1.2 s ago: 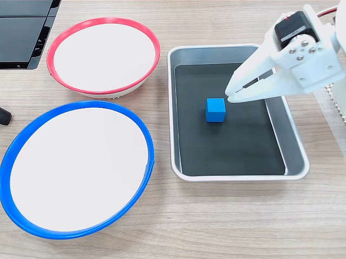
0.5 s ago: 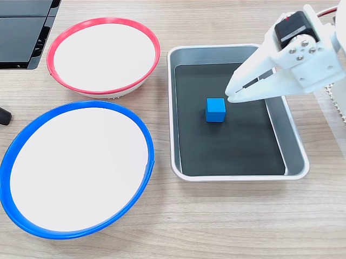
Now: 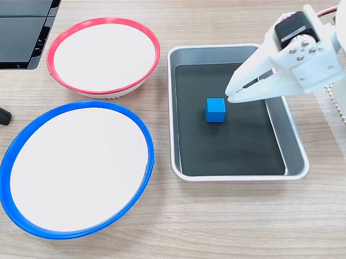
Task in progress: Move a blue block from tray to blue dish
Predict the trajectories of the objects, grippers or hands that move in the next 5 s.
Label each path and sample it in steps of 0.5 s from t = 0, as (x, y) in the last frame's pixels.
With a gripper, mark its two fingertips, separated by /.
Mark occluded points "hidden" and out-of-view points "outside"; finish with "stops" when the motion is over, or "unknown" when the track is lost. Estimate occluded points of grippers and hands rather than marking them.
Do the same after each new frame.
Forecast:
blue block: (215, 110) (215, 110) (215, 110) (217, 110) (228, 108) (179, 98) (99, 108) (71, 162) (63, 176) stops
white robot gripper: (227, 94)/(229, 100) (237, 78)/(244, 81) (236, 70)/(254, 68) (195, 101)/(231, 93) (216, 113)/(239, 106) (164, 103)/(192, 102) (80, 112)/(116, 115) (45, 98)/(89, 109) (65, 32)/(111, 60) (226, 81)/(228, 88) (227, 91)/(229, 98)

